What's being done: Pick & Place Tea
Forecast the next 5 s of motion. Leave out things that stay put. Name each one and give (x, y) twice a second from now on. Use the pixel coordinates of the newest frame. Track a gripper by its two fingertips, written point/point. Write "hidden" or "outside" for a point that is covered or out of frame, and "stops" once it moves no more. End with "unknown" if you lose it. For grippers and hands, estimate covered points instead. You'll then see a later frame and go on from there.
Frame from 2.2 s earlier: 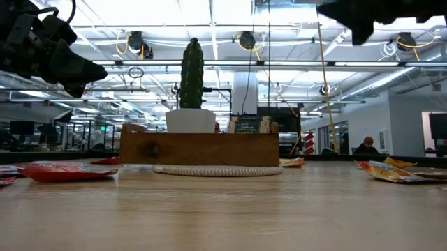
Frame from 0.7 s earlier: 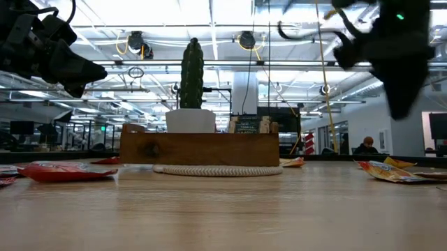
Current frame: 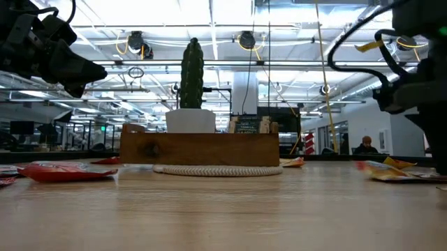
brown tea packet: (434, 176) (430, 178) (429, 177) (428, 176) (428, 176) (428, 175) (427, 172) (431, 172) (442, 175) (446, 174) (446, 173)
yellow tea packet: (390, 172) (371, 171) stops
robot's right gripper: outside outside outside (369, 110)/(373, 115) (361, 86)/(374, 112) outside (436, 162)/(440, 150) outside outside outside outside

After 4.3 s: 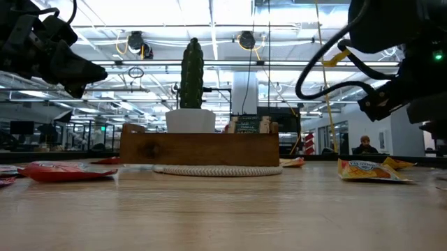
brown tea packet: (446, 175) (446, 174) (446, 173) (446, 172) (446, 172) (446, 172) (446, 174) (446, 175) (438, 175) (426, 173) (415, 172)
robot's right gripper: outside outside outside outside outside outside outside outside (349, 143)/(352, 149) (309, 76)/(305, 89) (400, 149)/(375, 144)

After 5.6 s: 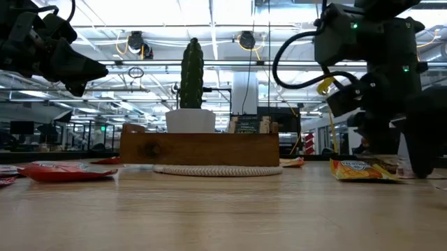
brown tea packet: (400, 167) (396, 165) (335, 135) (274, 104) (248, 102) (245, 118) (243, 125) (242, 125) (243, 127) (244, 130) (246, 135)
robot's right gripper: (416, 183)/(385, 175) (423, 190)/(412, 186) (371, 154)/(370, 154) (256, 77)/(256, 77) (242, 110)/(243, 111) (239, 111)/(244, 111) (239, 112)/(245, 111) (224, 65)/(228, 64) (229, 109)/(229, 109) (240, 125)/(240, 125) (250, 140)/(250, 140)

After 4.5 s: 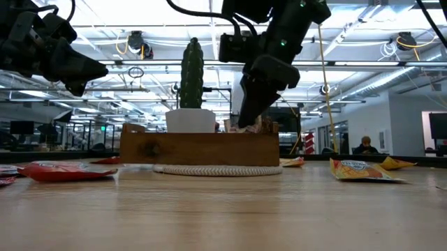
brown tea packet: (244, 130) (246, 135) (249, 139) (251, 140) (252, 140) (254, 139) (254, 137) stops
yellow tea packet: (363, 171) (363, 171) (363, 171) (363, 171) (363, 171) (363, 171) (363, 171) (363, 171) (363, 171) (360, 170) (346, 168)
wooden tea box: (200, 148) (200, 148) (201, 148) (205, 148) (208, 148) stops
white woven mat: (217, 170) (217, 170) (219, 170) (222, 169) (225, 169) stops
robot's right gripper: (240, 125)/(240, 125) (250, 140)/(250, 140) (249, 154)/(249, 154) (244, 142)/(244, 142) (242, 134)/(242, 134) (242, 133)/(242, 133) (241, 96)/(241, 96) (240, 54)/(241, 54) (308, 85)/(308, 95) outside (409, 184)/(417, 190)

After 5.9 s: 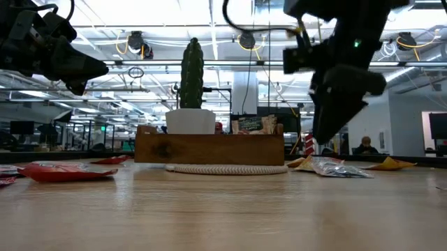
green and cream tea packet: (341, 169) (340, 169) (338, 169) (322, 114) (261, 90) (249, 101) (251, 115) (253, 123) (255, 130) (258, 133) (264, 142)
yellow tea packet: (320, 165) (319, 165) (318, 165) (343, 165) (349, 165) stops
robot's right gripper: (319, 141)/(315, 134) (334, 176)/(329, 170) (345, 183)/(343, 181) (318, 122)/(318, 122) (251, 74)/(251, 74) (243, 102)/(243, 102) (252, 106)/(252, 106) (249, 111)/(255, 107) (247, 113)/(256, 106) (247, 109)/(256, 101) (248, 83)/(256, 76)

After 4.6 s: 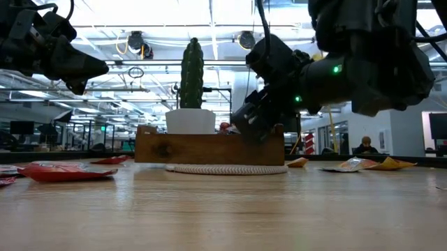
green and cream tea packet: (258, 134) (266, 143) (270, 149) (270, 149) (270, 149) (271, 149) (271, 149) (270, 149) (265, 145) stops
robot's right gripper: (247, 108)/(256, 100) (249, 75)/(257, 69) (260, 7)/(267, 3) (259, 98)/(260, 101) (260, 124)/(259, 125) (259, 137)/(258, 136) (259, 136)/(258, 135) (258, 135)/(258, 135) (254, 124)/(253, 124) (250, 122)/(250, 122) (248, 120)/(248, 121)

